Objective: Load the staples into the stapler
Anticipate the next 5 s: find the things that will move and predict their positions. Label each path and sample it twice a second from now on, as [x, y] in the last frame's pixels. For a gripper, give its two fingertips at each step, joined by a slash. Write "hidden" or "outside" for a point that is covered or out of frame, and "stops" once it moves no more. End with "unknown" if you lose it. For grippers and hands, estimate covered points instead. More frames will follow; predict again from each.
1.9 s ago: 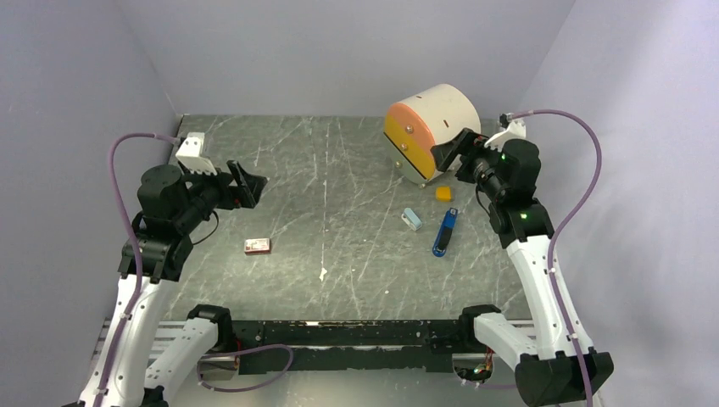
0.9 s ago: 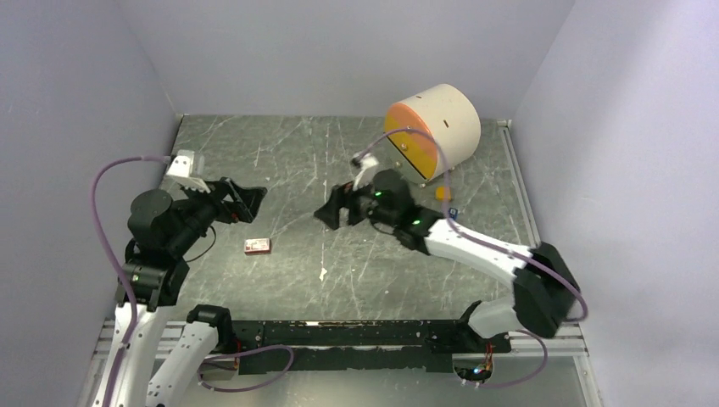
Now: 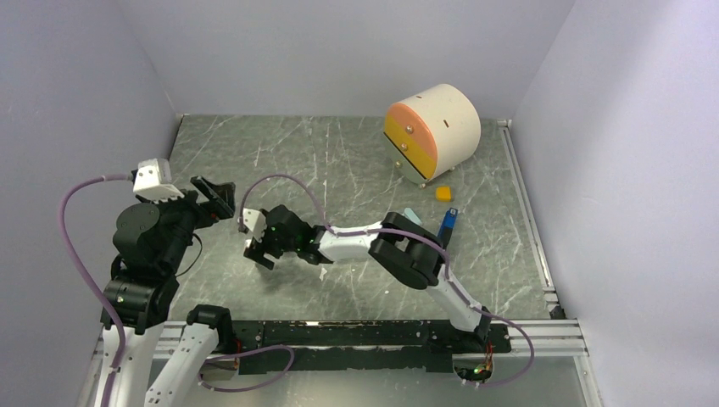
red and white staple box sleeve: hidden hidden [266, 246] [293, 243] [311, 241] stops
robot's left gripper: [197, 192]/[231, 183] [192, 196]/[226, 183] [208, 195]/[239, 183] [236, 211]/[265, 199] [258, 239]/[283, 228] [281, 246]/[291, 240] [292, 240]/[298, 235] [297, 242]/[302, 239] stops
robot's right gripper: [253, 258]/[262, 233] [248, 255]/[253, 237] [260, 250]/[262, 239] [309, 245]/[310, 235] [311, 249]/[312, 236] [310, 248]/[311, 237] [310, 246]/[311, 236] [309, 246]/[310, 235] [308, 246]/[309, 236] [305, 245]/[306, 235] [307, 251]/[310, 230]

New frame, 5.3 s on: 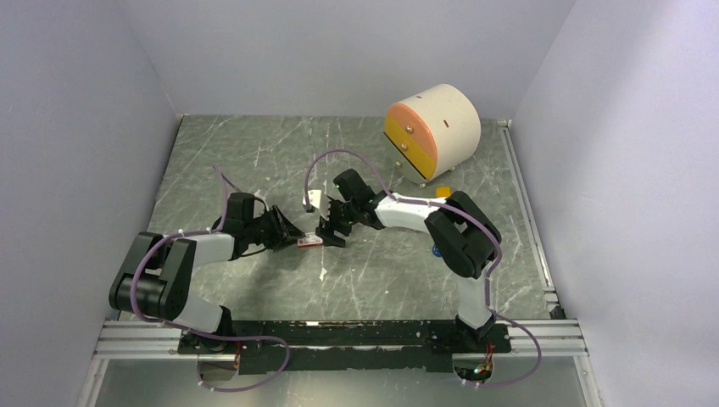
red and white staple box sleeve: [310, 241] [310, 240] [310, 240] [310, 239] [309, 239] [307, 238] [291, 236] [276, 234] [270, 235] stops
robot's left gripper: [298, 241]/[304, 236] [297, 241]/[301, 237] [296, 241]/[300, 238] [297, 240]/[299, 238] [296, 238]/[299, 236] [297, 241]/[299, 239] [293, 240]/[293, 240] [269, 238]/[270, 238] [251, 241]/[259, 236] [240, 237]/[263, 220] [245, 216]/[268, 207]
robot's right gripper: [323, 244]/[325, 223] [325, 244]/[325, 224] [325, 243]/[324, 231] [325, 243]/[324, 232] [324, 242]/[323, 232] [323, 243]/[322, 231] [322, 242]/[321, 232] [324, 241]/[324, 231] [323, 242]/[325, 225] [312, 195]/[326, 182] [322, 229]/[338, 224]

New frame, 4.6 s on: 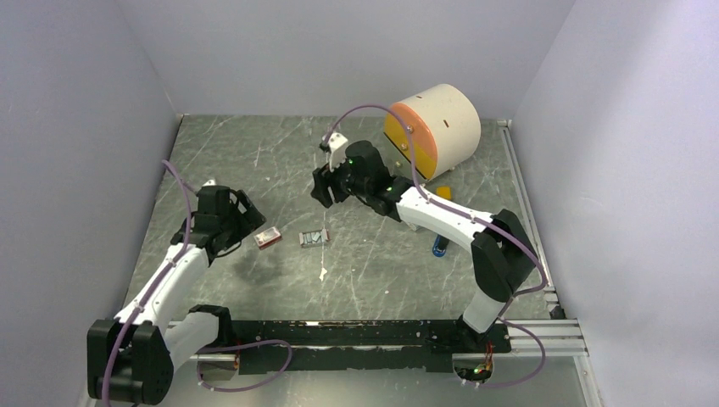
grey inner tray of staples: [313, 238] [313, 238] [313, 238] [312, 238] [310, 232] [309, 224] stops
small light blue stapler: [411, 219] hidden hidden hidden hidden hidden hidden [411, 219] [411, 219] [411, 221] [385, 234]
robot's left gripper: [240, 236]/[263, 219] [244, 216]/[268, 207] [243, 218]/[268, 210] [243, 218]/[268, 210] [244, 218]/[268, 210] [244, 218]/[268, 210] [246, 219]/[270, 211] [250, 220]/[275, 213] [252, 221]/[276, 214] stops
robot's right gripper: [312, 194]/[326, 182] [322, 230]/[338, 225] [319, 234]/[331, 230] [327, 232]/[328, 232] [326, 224]/[326, 224] [326, 216]/[327, 216] [342, 195]/[364, 194] [397, 204]/[425, 201] [399, 211]/[419, 206] [400, 220]/[417, 214] [403, 220]/[408, 218]

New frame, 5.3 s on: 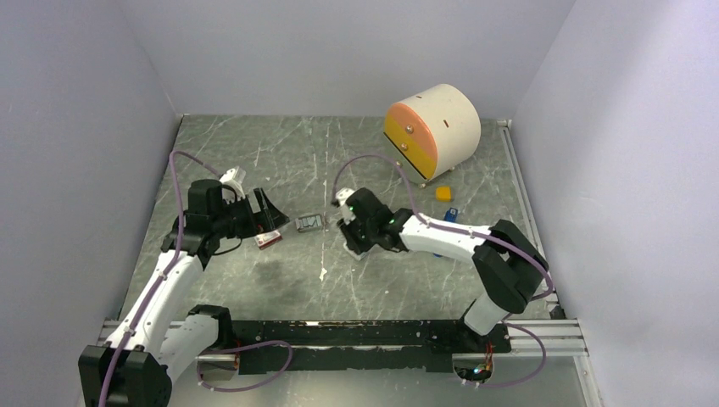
small light blue stapler: [355, 248] hidden hidden hidden hidden hidden hidden hidden hidden hidden [337, 256]
robot's left gripper: [265, 226]/[288, 220] [253, 229]/[278, 218] [254, 235]/[277, 223] [275, 248]/[288, 241] [283, 253]/[294, 247] [291, 261]/[308, 253] [309, 263]/[321, 258] [320, 262]/[328, 258] [325, 257]/[328, 255] stops
robot's right gripper: [351, 246]/[355, 242] [341, 265]/[345, 257] [330, 256]/[352, 241] [330, 264]/[348, 252] [332, 264]/[339, 251] [333, 266]/[335, 260] [335, 253]/[338, 247] [331, 252]/[334, 246] [328, 255]/[331, 250] [327, 256]/[329, 250] [335, 251]/[338, 246]

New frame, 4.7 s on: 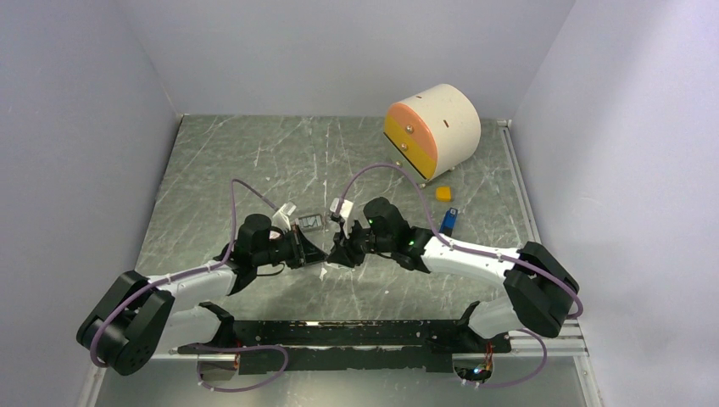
small light blue stapler: [336, 261] [338, 253] [336, 251] [336, 249] [337, 247] [339, 245] [338, 244] [342, 246] [347, 249] [340, 240] [339, 223]
robot's left gripper: [328, 258]/[328, 258] [327, 250]/[327, 250] [321, 243]/[322, 243] [318, 241]/[318, 241] [318, 239]/[319, 239] [321, 237]/[322, 237] [320, 242]/[322, 241] [291, 239]/[312, 234] [280, 231]/[302, 229] [277, 226]/[299, 226] [274, 220]/[297, 220]
robot's right gripper: [328, 257]/[330, 251] [339, 249]/[342, 244] [347, 248]/[351, 244] [352, 253]/[369, 247] [349, 243]/[364, 247] [352, 249]/[362, 255] [354, 244]/[356, 246] [355, 237]/[358, 238] [355, 239]/[359, 237] [340, 225]/[342, 222] [342, 208]/[343, 205]

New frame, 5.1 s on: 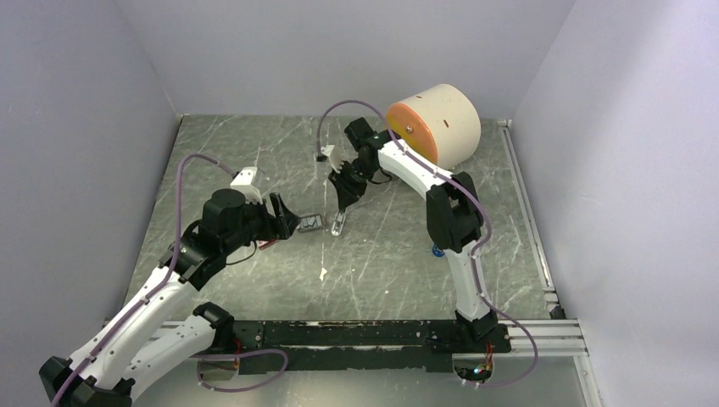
blue and black stapler: [445, 232] [445, 232] [445, 232] [445, 232] [445, 232] [445, 232] [445, 232] [430, 238] [407, 241] [393, 240] [390, 242]
robot's left gripper: [275, 219]/[299, 219] [280, 218]/[304, 218] [278, 220]/[304, 219] [281, 221]/[309, 222] [292, 216]/[317, 218] [295, 218]/[320, 220] [298, 220]/[322, 220] [311, 227]/[333, 226] [353, 250]/[371, 254] [372, 262]/[390, 267] [376, 256]/[388, 258]
robot's right gripper: [341, 207]/[342, 204] [342, 210]/[345, 204] [337, 202]/[349, 188] [372, 189]/[401, 187] [434, 225]/[464, 241] [435, 237]/[451, 246] [441, 242]/[447, 245] [433, 245]/[439, 249] [408, 252]/[413, 256] [398, 250]/[403, 254] [396, 252]/[401, 255]

